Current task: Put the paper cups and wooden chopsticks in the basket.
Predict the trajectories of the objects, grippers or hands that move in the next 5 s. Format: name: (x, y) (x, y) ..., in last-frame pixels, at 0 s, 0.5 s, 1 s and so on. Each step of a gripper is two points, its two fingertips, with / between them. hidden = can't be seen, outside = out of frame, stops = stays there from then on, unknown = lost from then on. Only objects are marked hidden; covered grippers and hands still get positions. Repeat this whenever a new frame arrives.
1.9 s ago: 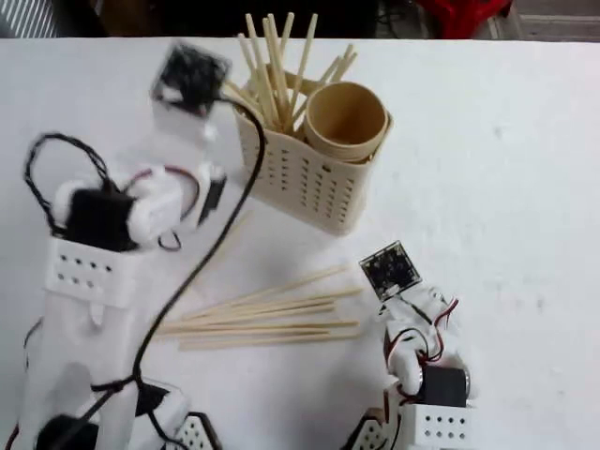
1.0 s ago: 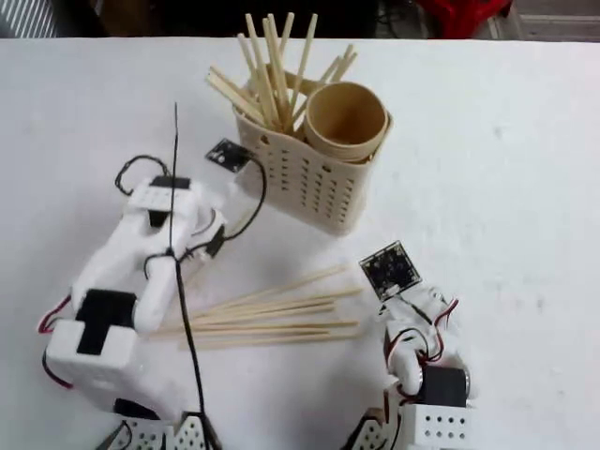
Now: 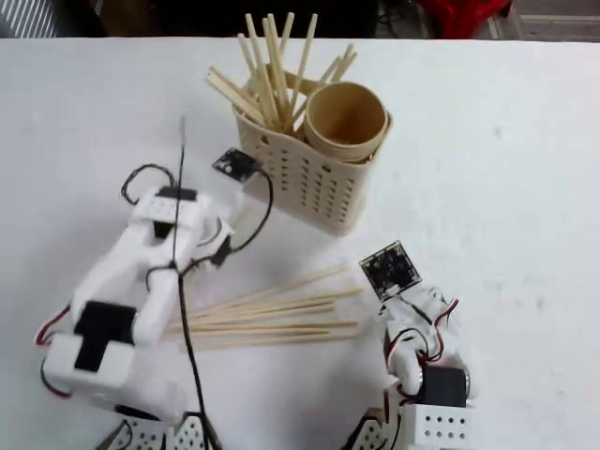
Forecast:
wooden chopstick: (202, 268) (204, 261) (155, 225) (185, 171) (215, 116) (246, 62) (252, 83) (255, 96) stops
left gripper: (199, 251)/(217, 262) (205, 253)/(211, 258) (161, 208)/(167, 212) (189, 151)/(196, 154) (217, 94)/(224, 97) (246, 37)/(253, 39) (234, 99)/(259, 109) (229, 184)/(248, 197) (246, 250)/(261, 266) (257, 277)/(269, 293) (258, 279)/(264, 287)

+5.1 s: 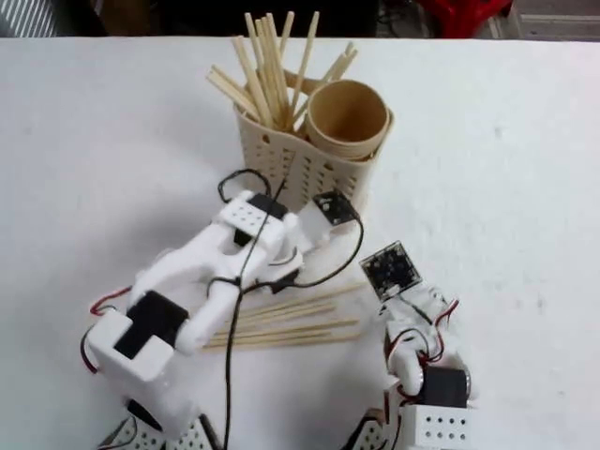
wooden chopstick: (255, 283) hidden hidden hidden hidden (273, 61) (273, 76) (274, 86) stops
left gripper: (258, 278)/(262, 284) (237, 264)/(241, 268) (243, 180)/(248, 184) (256, 80)/(262, 82) (267, 37)/(274, 39) (272, 38)/(281, 39) (271, 41)/(292, 41) (251, 110)/(275, 117) (220, 250)/(232, 269) (216, 316)/(224, 342) (217, 319)/(226, 352)

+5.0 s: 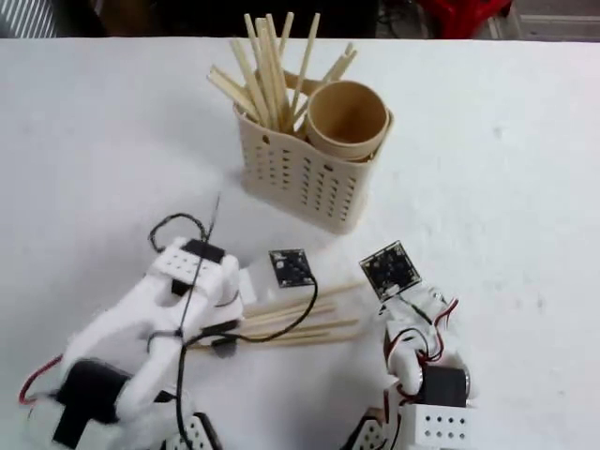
wooden chopstick: (247, 318) (246, 296) (246, 288) (241, 277) (229, 256) (216, 253) (208, 260) stops
wooden chopstick: (247, 323) (247, 304) (247, 302) (247, 303) (248, 306) (248, 305) (247, 303) (242, 290) (230, 265) stops
wooden chopstick: (280, 305) (281, 294) (281, 293) (277, 278) (269, 254) (267, 257) (264, 263) stops
wooden chopstick: (243, 339) (244, 309) (244, 308) (244, 309) (244, 310) (244, 310) (244, 310) (244, 301) (243, 273) stops
wooden chopstick: (270, 331) (270, 308) (270, 307) (270, 308) (270, 309) (270, 309) (270, 309) (269, 305) (267, 291) stops
wooden chopstick: (269, 344) (270, 315) (270, 313) (270, 314) (270, 315) (270, 315) (270, 315) (270, 311) (268, 294) stops
left gripper: (217, 319)/(226, 352) (219, 289)/(227, 315) (210, 272)/(220, 291) (223, 269)/(231, 290) (222, 251)/(230, 273) (220, 256)/(228, 278) (225, 283)/(232, 307) (229, 290)/(235, 316) (217, 253)/(227, 275) (216, 233)/(229, 251) (210, 233)/(226, 248)

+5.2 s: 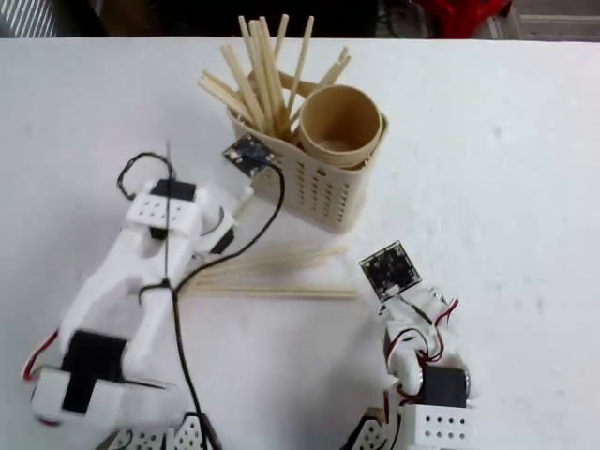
wooden chopstick: (208, 260) (206, 262) (206, 262) (206, 262) (206, 262) (203, 259) (179, 233) hidden hidden hidden hidden
left gripper: (206, 238)/(223, 253) (180, 261)/(199, 272) (172, 271)/(194, 278) (190, 259)/(212, 267) (199, 251)/(223, 260) (200, 247)/(218, 254) (183, 221)/(190, 224) (197, 115)/(204, 116) (262, 37)/(269, 39) (290, 18)/(297, 21) (285, 15)/(292, 18)

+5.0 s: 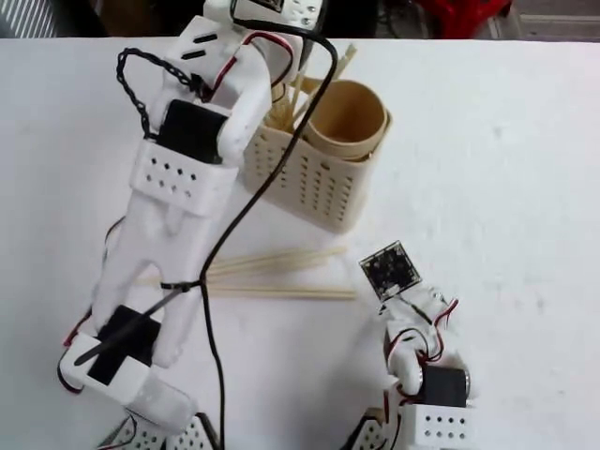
wooden chopstick: (230, 265) (230, 265) (230, 265) (230, 265) (229, 266) (226, 269) (219, 266) (167, 248) (199, 131) hidden hidden
wooden chopstick: (243, 273) (243, 273) (243, 273) (243, 273) (243, 275) (243, 279) (243, 284) stops
left gripper: (285, 15)/(292, 18) (251, 84)/(274, 93) (202, 202)/(220, 215) (214, 256)/(229, 272) (223, 254)/(236, 271) (224, 258)/(236, 274) (228, 256)/(234, 263) (178, 238)/(182, 243) (196, 141)/(203, 145) (242, 62)/(250, 66) (282, 20)/(293, 23)

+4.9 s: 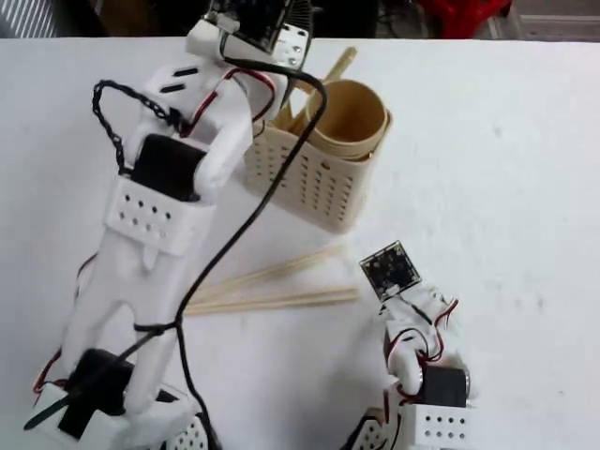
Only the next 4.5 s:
wooden chopstick: (277, 86) (276, 86) (274, 86) (274, 86) (274, 86) (274, 86) (273, 85) (270, 82) stops
wooden chopstick: (264, 273) (264, 273) (264, 273) (264, 273) (264, 267) (263, 261) (258, 252) (230, 233) (194, 207) (187, 195)
left gripper: (283, 21)/(291, 23) (277, 16)/(302, 20) (240, 160)/(260, 174) (235, 256)/(249, 274) (237, 268)/(246, 282) (238, 265)/(244, 274) (235, 257)/(239, 264) (215, 236)/(220, 242) (190, 206)/(195, 212) (186, 191)/(191, 197)

